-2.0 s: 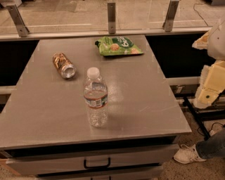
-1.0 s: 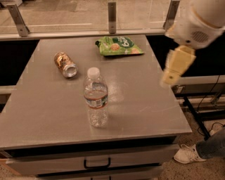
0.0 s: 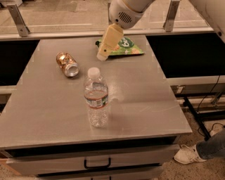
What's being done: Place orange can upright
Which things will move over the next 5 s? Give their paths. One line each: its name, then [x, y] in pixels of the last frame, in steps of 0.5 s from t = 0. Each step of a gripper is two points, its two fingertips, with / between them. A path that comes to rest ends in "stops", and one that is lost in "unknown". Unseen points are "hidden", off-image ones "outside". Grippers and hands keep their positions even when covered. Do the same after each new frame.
orange can: [67, 65] [67, 65] [67, 65] [67, 65] [68, 64] [67, 64] [63, 66] [68, 58] [73, 49] [77, 44] [77, 38]
robot gripper: [101, 58]/[112, 24] [81, 54]/[97, 26] [61, 50]/[83, 29] [43, 48]/[75, 33] [37, 56]/[78, 43] [40, 65]/[77, 53] [53, 71]/[72, 63] [59, 63]/[76, 54] [64, 54]/[79, 46] [67, 49]/[79, 40] [67, 42]/[77, 34]

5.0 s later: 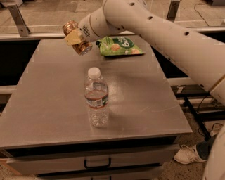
orange can: [77, 38] [81, 38] [94, 37] [107, 42] [116, 47] [119, 52] [123, 58] [129, 62] [134, 66] [140, 66] [139, 66]
robot gripper: [67, 42]/[77, 34] [71, 42]/[80, 34] [85, 41]/[92, 33] [98, 45]/[105, 36] [107, 51]/[112, 40] [112, 57]/[116, 46] [116, 62]/[121, 51] [123, 66]/[128, 54] [128, 72]/[133, 58] [137, 83]/[141, 54] [149, 75]/[157, 41]

